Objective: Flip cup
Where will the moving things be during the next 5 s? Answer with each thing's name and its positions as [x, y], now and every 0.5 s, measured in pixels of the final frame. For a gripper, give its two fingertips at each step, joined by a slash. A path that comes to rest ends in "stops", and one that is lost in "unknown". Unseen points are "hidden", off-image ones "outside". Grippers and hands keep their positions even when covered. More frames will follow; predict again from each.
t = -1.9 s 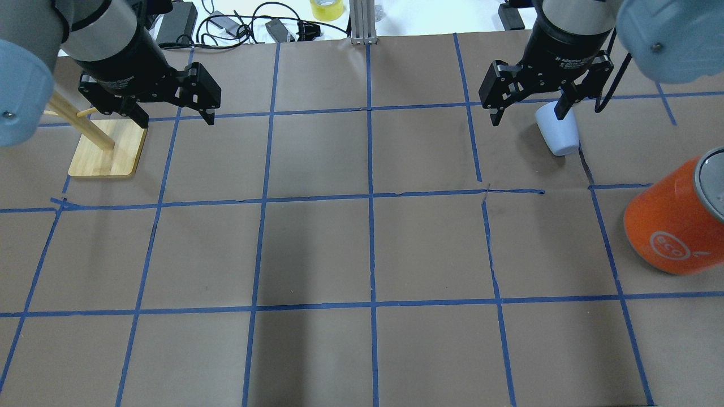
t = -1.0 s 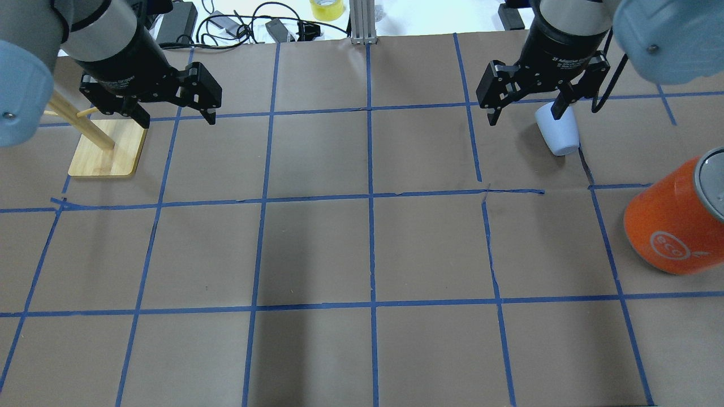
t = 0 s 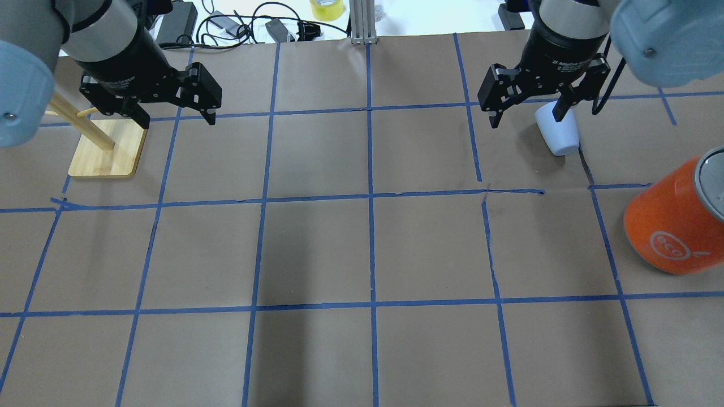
pale blue cup: [558, 128] [558, 128] [558, 128] [558, 128] [558, 128] [558, 128] [558, 128] [558, 128] [531, 115] [498, 99] [419, 118]
robot's right gripper: [495, 123]/[553, 118] [506, 121]/[564, 116] [526, 110]/[580, 109] [526, 96]/[573, 92] [537, 114]/[579, 109] [538, 125]/[579, 120] [542, 129]/[581, 124] [540, 132]/[578, 127] [543, 123]/[575, 119] [492, 105]/[522, 92] [405, 126]/[420, 99]

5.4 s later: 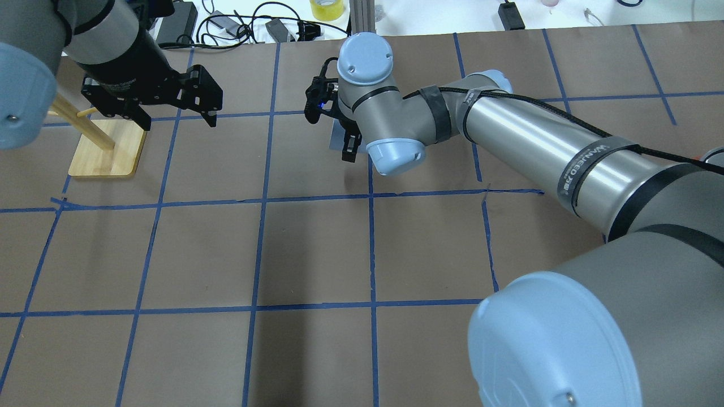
pale blue cup: [352, 137] [337, 157] [330, 169] stops
robot's left gripper: [152, 126]/[212, 122] [152, 126]/[212, 122] [152, 126]/[211, 122] [151, 126]/[210, 122] [138, 124]/[197, 119] [171, 121]/[221, 114] [244, 133]/[280, 122] [275, 158]/[304, 143] [293, 174]/[318, 157] [296, 172]/[320, 156] [301, 170]/[322, 155]
robot's right gripper: [351, 154]/[358, 124] [332, 176]/[335, 146] [331, 187]/[334, 158] [330, 188]/[334, 152] [343, 159]/[361, 123] [428, 122]/[467, 99] [493, 115]/[548, 111] [521, 118]/[583, 113] [536, 110]/[600, 105] [563, 103]/[629, 101] [570, 103]/[636, 101]

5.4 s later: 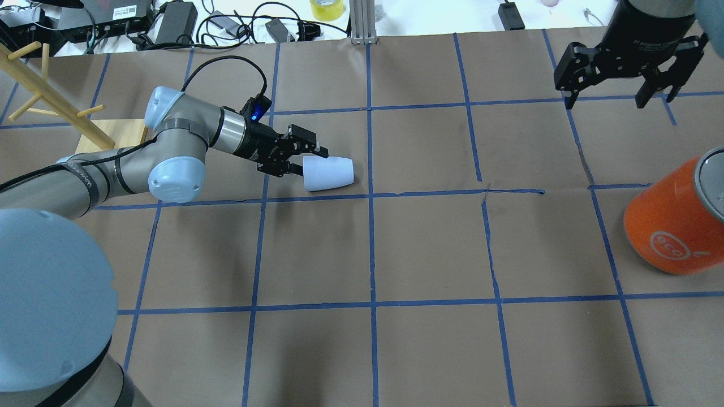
pale blue cup: [328, 173] [328, 170] [327, 168] [312, 152] [268, 136] [220, 126] [206, 127] [209, 133] [210, 137] stops
robot's left gripper: [307, 171]/[327, 154] [312, 167]/[327, 154] [324, 154]/[326, 151] [320, 130]/[321, 128] [275, 120]/[278, 118] [219, 108]/[222, 108] [217, 114]/[220, 113] [219, 122]/[221, 122] [220, 125]/[223, 125] [207, 122]/[228, 120] [180, 114]/[224, 109]

